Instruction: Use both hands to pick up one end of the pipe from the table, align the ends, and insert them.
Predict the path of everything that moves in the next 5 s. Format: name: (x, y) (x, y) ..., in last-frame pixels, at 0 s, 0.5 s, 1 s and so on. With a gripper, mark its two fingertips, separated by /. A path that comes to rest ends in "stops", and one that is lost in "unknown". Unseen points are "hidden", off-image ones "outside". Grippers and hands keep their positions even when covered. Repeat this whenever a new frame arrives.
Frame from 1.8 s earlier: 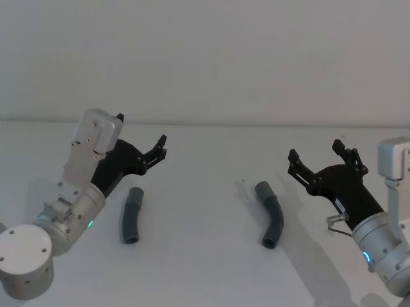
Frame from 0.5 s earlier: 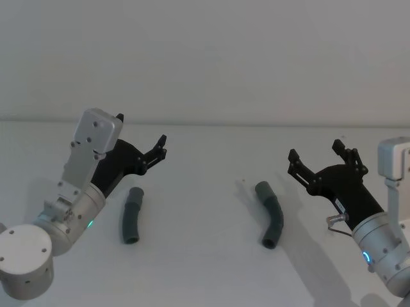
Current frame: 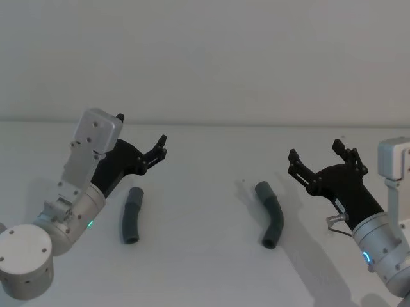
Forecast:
robot's left gripper: (123, 116)/(163, 139) (123, 116)/(163, 139) (123, 117)/(163, 139) (122, 136)/(162, 159) (114, 157)/(154, 178) (107, 174)/(147, 195) (106, 185)/(146, 205) (110, 196)/(149, 214) (111, 198)/(150, 217) (116, 199)/(154, 218) (117, 196)/(155, 214)

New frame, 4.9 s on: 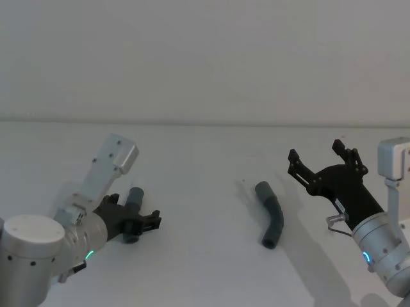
robot's left gripper: (118, 197)/(155, 215) (118, 196)/(156, 213) (122, 200)/(158, 215) (125, 202)/(156, 215) (126, 203)/(154, 214) (128, 204)/(152, 214) (129, 205)/(150, 213) (131, 206)/(149, 213) stops
robot's right gripper: (293, 150)/(336, 140) (293, 150)/(336, 140) (293, 150)/(336, 140) (293, 150)/(336, 140) (293, 151)/(336, 140) (279, 164)/(321, 150) (266, 186)/(307, 172) (260, 194)/(301, 184) (254, 198)/(294, 188) (253, 201)/(293, 192) (255, 206)/(294, 198)

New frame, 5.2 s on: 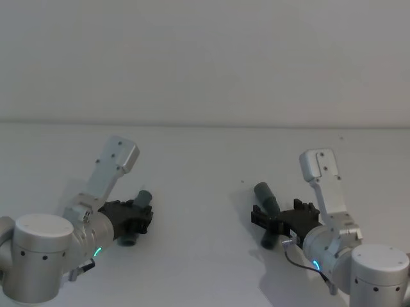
gray hose with white connector: (135, 217) (135, 217) (135, 217) (135, 217) (136, 216) (137, 205) (144, 196) (151, 189) (157, 186) (162, 189) (166, 195)
gray hose with wide socket: (272, 214) (271, 214) (272, 214) (273, 214) (273, 214) (270, 201) (271, 195) (273, 192) (277, 194) (284, 202) (287, 206)
robot's left gripper: (133, 207)/(146, 212) (133, 207)/(146, 212) (133, 207)/(146, 212) (133, 207)/(146, 212) (133, 206)/(147, 212) (136, 194)/(149, 201) (145, 171)/(158, 180) (157, 168)/(168, 178) (162, 178)/(171, 190) (168, 179)/(176, 192) (177, 186)/(183, 199)
robot's right gripper: (256, 207)/(295, 200) (260, 207)/(289, 202) (269, 206)/(280, 204) (271, 206)/(278, 204) (271, 206)/(278, 204) (268, 193)/(275, 192) (265, 175)/(272, 173) (265, 178)/(271, 174) (274, 190)/(279, 184) (282, 202)/(286, 195) (286, 205)/(290, 198)

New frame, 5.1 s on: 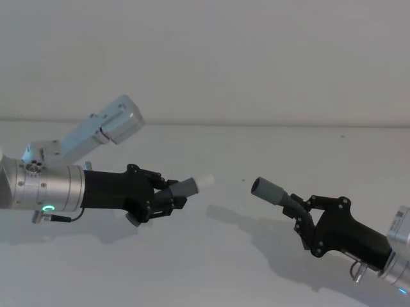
gray hose with white connector: (167, 196) (169, 204) (173, 208) (178, 212) (179, 214) (179, 215) (181, 216) (182, 217) (182, 219) stops
gray hose with wide socket: (288, 207) (286, 209) (281, 212) (277, 215) (273, 217) (270, 218) (269, 218) (268, 217) (267, 218) stops
robot's left gripper: (178, 189)/(183, 202) (179, 200)/(184, 213) (184, 199)/(189, 213) (189, 204)/(193, 217) (190, 210)/(194, 223) (190, 210)/(193, 223) (191, 212)/(194, 224) (192, 213)/(195, 226) (190, 211)/(194, 224) (192, 215)/(195, 228) (193, 220)/(195, 233)
robot's right gripper: (286, 205)/(290, 198) (283, 208)/(287, 200) (278, 215)/(282, 207) (273, 218)/(277, 210) (268, 217)/(271, 209) (265, 219)/(268, 210) (264, 219)/(268, 210) (264, 217)/(267, 209) (263, 219)/(266, 211) (261, 221)/(264, 212) (260, 220)/(263, 211)

